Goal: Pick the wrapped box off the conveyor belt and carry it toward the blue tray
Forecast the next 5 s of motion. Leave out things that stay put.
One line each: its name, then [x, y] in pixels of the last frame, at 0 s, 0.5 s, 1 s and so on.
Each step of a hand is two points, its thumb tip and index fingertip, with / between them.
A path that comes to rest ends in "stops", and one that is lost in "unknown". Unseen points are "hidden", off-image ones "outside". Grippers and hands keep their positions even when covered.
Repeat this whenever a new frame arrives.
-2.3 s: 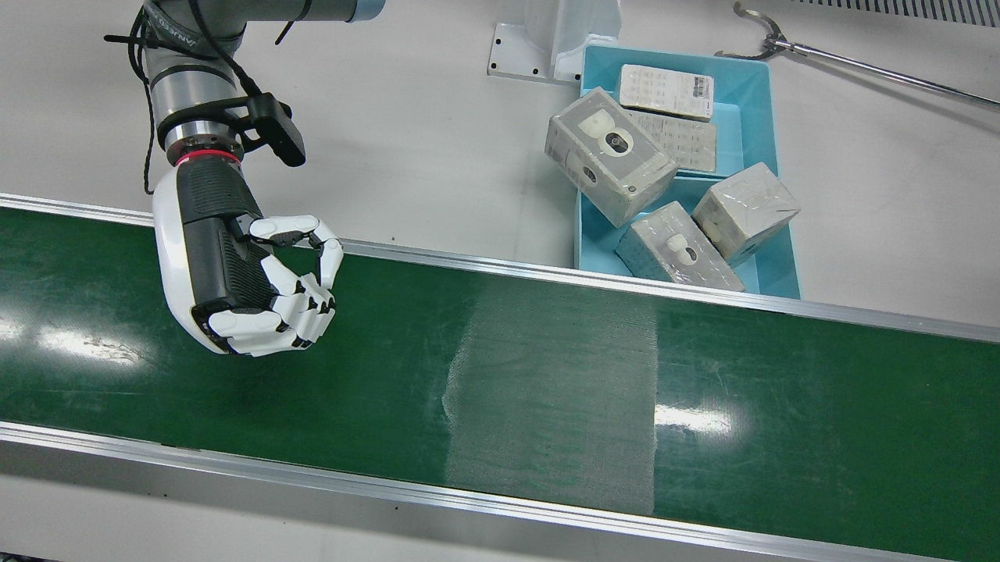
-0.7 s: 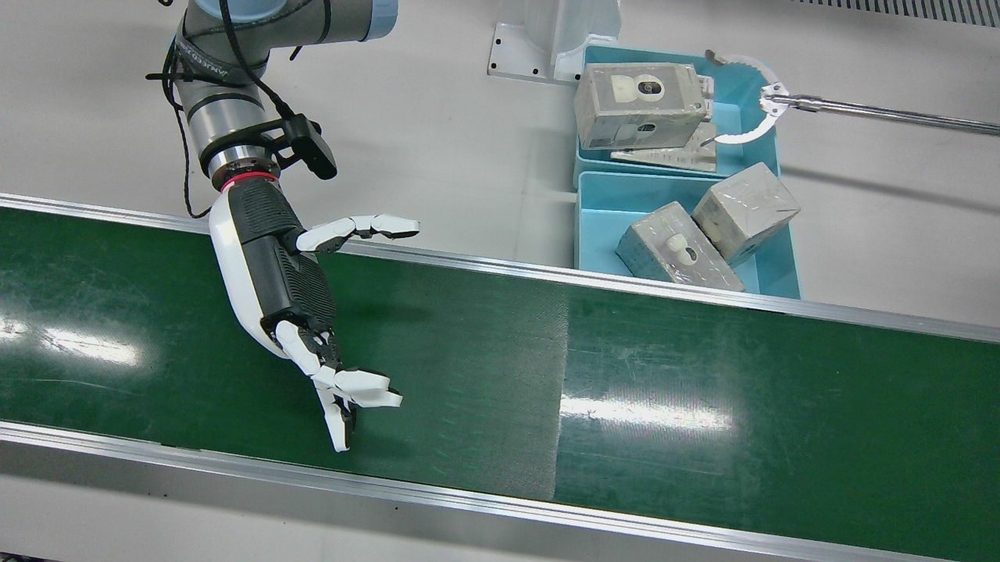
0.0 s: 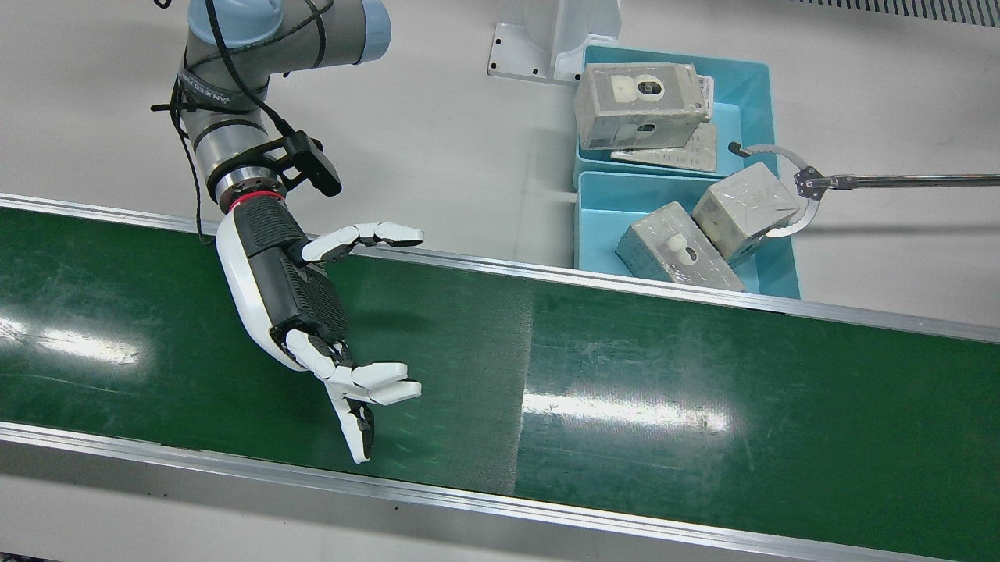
large plastic-wrapped white box: hidden hidden hidden hidden [995, 442] [982, 440] [969, 437] [956, 432] [943, 427] [929, 421] [915, 416]
small wrapped box with dark oval print: [639, 106] [639, 106] [639, 106] [638, 106] [636, 106] [636, 106] [636, 106] [636, 106] [631, 104] [624, 102] [618, 100]
small wrapped white box: [745, 211] [780, 149] [780, 83] [755, 57] [729, 62] stops
small wrapped grey box: [678, 253] [677, 252] [677, 251] [677, 251] [677, 251] [671, 252] [666, 253] [668, 255] [686, 218] [710, 167] [733, 117]
metal reacher tool: [859, 183] [893, 135] [892, 82] [881, 55] [878, 50] [855, 143] [832, 239] [822, 234] [836, 206] [856, 171] [877, 136]
white five-fingered robot hand: [423, 237]/[420, 389] [412, 245]/[401, 398] [410, 231]/[396, 402] [409, 215]/[395, 407] [405, 209]/[391, 414] [406, 215]/[391, 411] [408, 221]/[391, 409] [414, 225]/[399, 405] [427, 227]/[416, 397] [441, 227]/[435, 387] [455, 228]/[454, 377]

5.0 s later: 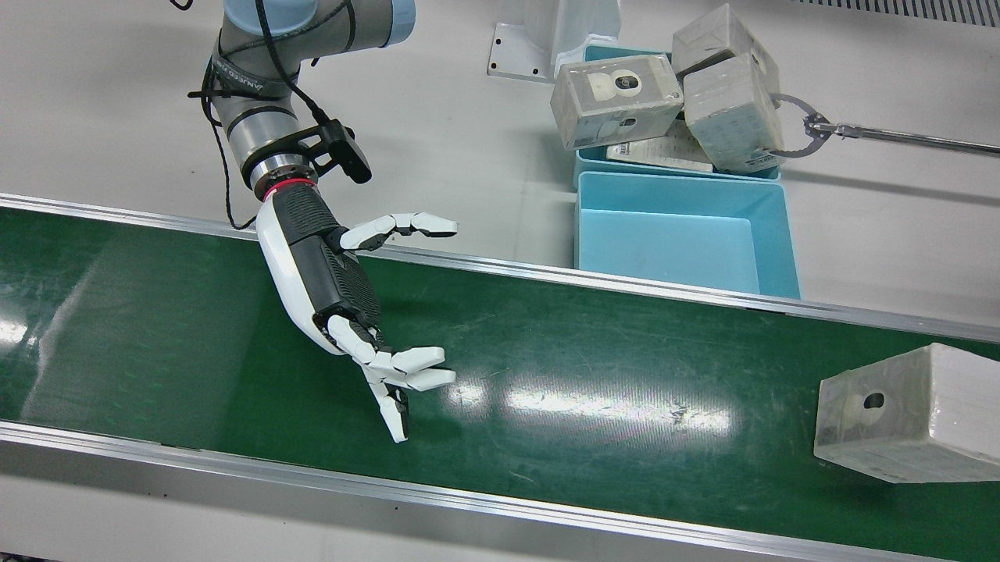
large plastic-wrapped white box: [914, 415] [887, 410] [859, 406] [830, 401] [797, 396] [764, 391] [730, 386] [697, 381] [664, 376] [631, 371] [599, 366]
small wrapped box with dark oval print: [617, 100] [707, 109] [798, 118] [869, 128] [911, 139] [953, 150] [968, 178] [976, 210] [981, 231] stops
small wrapped white box: [723, 59] [815, 69] [907, 80] [964, 86] hidden hidden hidden hidden hidden hidden hidden
small wrapped grey box: [734, 114] [825, 128] [916, 141] [972, 150] hidden hidden hidden hidden [984, 290] stops
flat grey printed box: [661, 142] [748, 150] [834, 159] [902, 169] [939, 180] [976, 192] [978, 234] [971, 284] [966, 317] stops
blue plastic tray: [677, 114] [763, 126] [850, 138] [911, 147] [932, 153] [953, 158] [956, 148] [953, 134] [936, 125] [893, 124] [850, 124]
white five-fingered robot hand: [456, 228]/[455, 376] [454, 226]/[449, 387] [453, 223]/[444, 398] [451, 227]/[439, 407] [449, 242]/[436, 414] [447, 257]/[433, 421] [449, 259]/[437, 420] [453, 257]/[442, 415] [456, 257]/[446, 412] [460, 261]/[450, 413] [464, 264]/[453, 413]

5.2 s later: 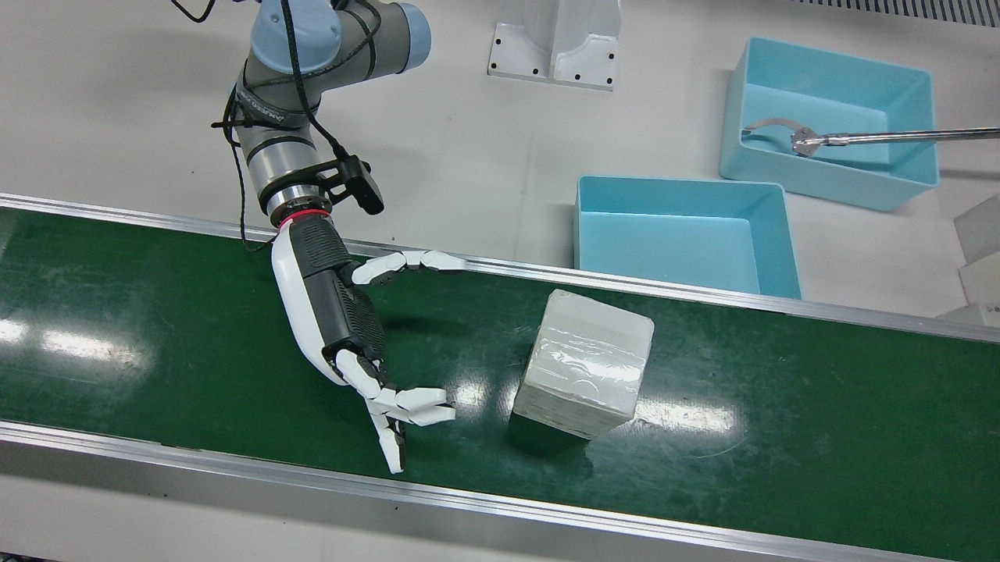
large plastic-wrapped white box: [584, 364] [551, 359] [517, 355] [486, 347] [467, 327] [448, 306] [451, 279] [564, 216] [676, 154] [697, 175] [708, 190]
blue plastic tray: [830, 123] [779, 122] [729, 120] [687, 119] stops
metal reacher tool: [867, 139] [870, 97] [873, 55] [874, 23] [868, 39] [861, 54] [856, 67] stops
white five-fingered robot hand: [466, 265]/[455, 414] [468, 265]/[457, 413] [470, 264]/[460, 411] [467, 262]/[461, 407] [440, 249]/[452, 385] [413, 237]/[443, 363] [408, 218]/[455, 333] [516, 165]/[568, 264] [623, 112]/[682, 194] [694, 87]/[751, 198] [739, 72]/[795, 203]

